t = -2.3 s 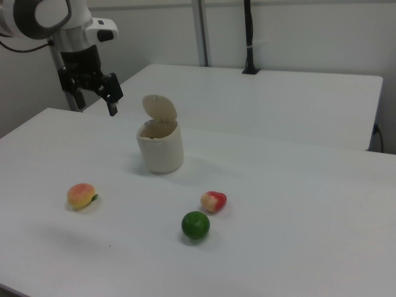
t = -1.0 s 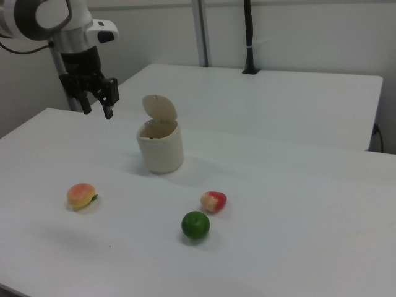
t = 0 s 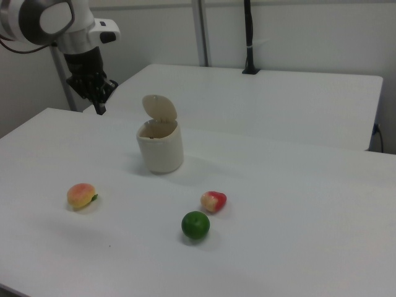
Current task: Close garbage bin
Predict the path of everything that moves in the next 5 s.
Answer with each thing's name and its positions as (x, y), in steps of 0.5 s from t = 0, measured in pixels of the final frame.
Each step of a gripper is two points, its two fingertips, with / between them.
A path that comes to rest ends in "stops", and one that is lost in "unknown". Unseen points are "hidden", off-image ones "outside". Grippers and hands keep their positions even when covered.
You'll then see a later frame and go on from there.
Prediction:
cream garbage bin lid: (160, 108) (160, 108) (160, 108) (160, 108) (160, 108) (159, 108) (159, 109) (158, 113) (157, 117) (157, 123) (158, 129)
gripper: (103, 113)/(101, 112) (117, 97)/(117, 97) (134, 82)/(134, 82) (145, 80)/(145, 80) (156, 82)/(155, 82) (162, 88)/(161, 88) (162, 93)/(162, 93) (160, 102)/(159, 102) (156, 112)/(155, 112) (154, 122)/(154, 122) (154, 130)/(154, 129)

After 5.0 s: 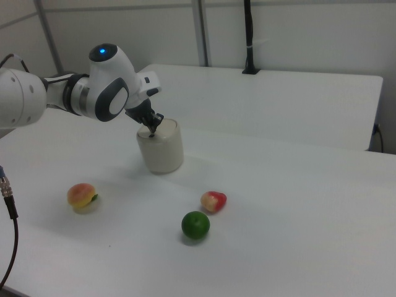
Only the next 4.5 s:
gripper: (154, 130)/(154, 129) (154, 130)/(154, 130) (154, 130)/(154, 130) (150, 125)/(147, 124) (138, 115)/(114, 108) (110, 111)/(83, 102) (102, 110)/(74, 100) (113, 109)/(86, 99) (118, 113)/(91, 105) (119, 112)/(91, 105)

